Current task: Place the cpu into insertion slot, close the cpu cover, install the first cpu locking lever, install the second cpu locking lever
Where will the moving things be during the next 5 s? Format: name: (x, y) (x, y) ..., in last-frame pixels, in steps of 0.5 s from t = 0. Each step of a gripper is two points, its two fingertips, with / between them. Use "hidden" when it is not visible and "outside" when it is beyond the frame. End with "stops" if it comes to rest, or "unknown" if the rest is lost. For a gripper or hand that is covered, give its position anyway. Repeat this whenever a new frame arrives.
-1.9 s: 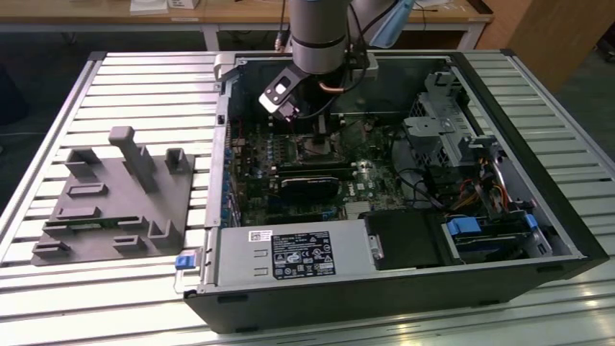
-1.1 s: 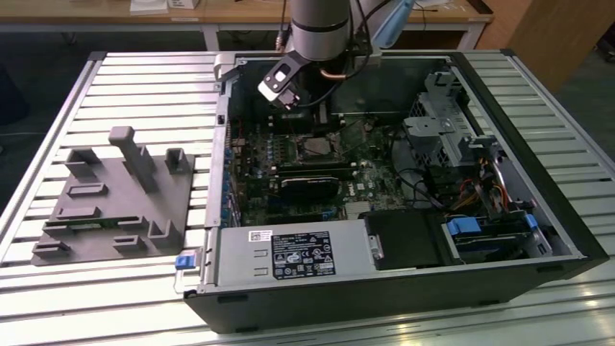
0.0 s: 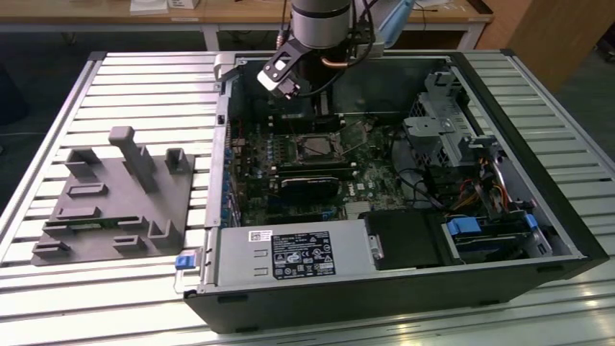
gripper: (321, 136)/(321, 135) (321, 136)/(321, 135) (321, 135)/(321, 135) (322, 135)/(322, 135) (324, 135)/(324, 135) (326, 135)/(326, 135) (328, 135)/(328, 135) (331, 135)/(330, 135) (332, 135)/(332, 135) (335, 135)/(335, 134) (338, 134)/(338, 134)

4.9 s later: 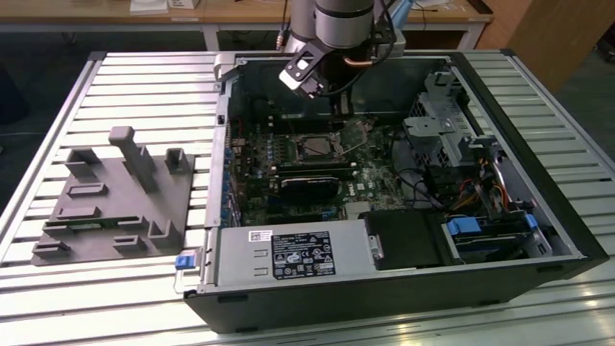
gripper: (337, 134)/(337, 134) (340, 134)/(340, 134) (343, 134)/(343, 134) (346, 134)/(346, 134) (350, 134)/(349, 133) (354, 133)/(354, 133) (358, 133)/(358, 133) (363, 133)/(362, 133) (367, 133)/(367, 132) (372, 132)/(372, 132) (375, 132)/(375, 132)

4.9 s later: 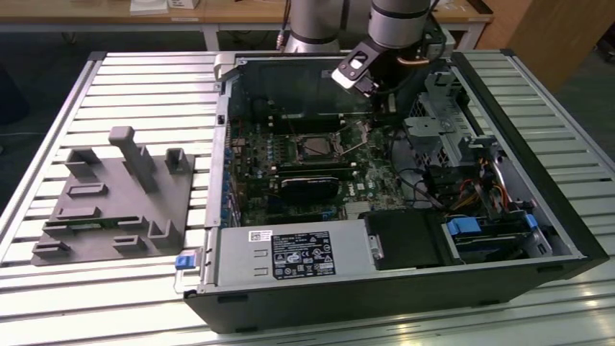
metal CPU socket cover: (352, 137) (352, 137) (352, 137) (352, 137) (351, 137) (350, 137) (350, 137) (349, 137) (341, 136) (329, 138) (318, 144)
gripper: (375, 132)/(375, 132) (375, 134)/(375, 134) (375, 137)/(375, 137) (375, 139)/(375, 139) (375, 139)/(375, 139) (373, 139)/(373, 139) (370, 139)/(370, 139) (367, 139)/(367, 139) (362, 140)/(362, 140) stops

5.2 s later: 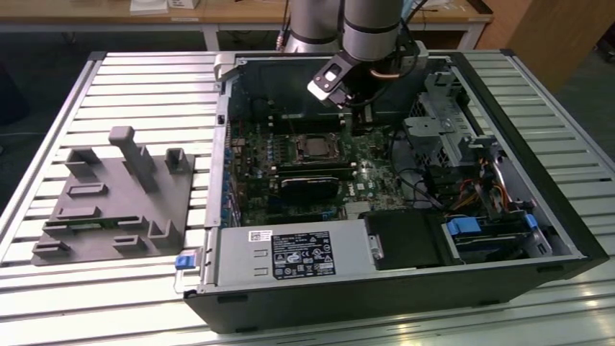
gripper: (357, 140)/(357, 140) (352, 141)/(352, 140) (345, 142)/(345, 141) (338, 143)/(338, 142) (337, 143)/(337, 143) (334, 144)/(334, 143) (332, 144)/(332, 144) (331, 144)/(331, 144) (329, 145)/(329, 145) stops

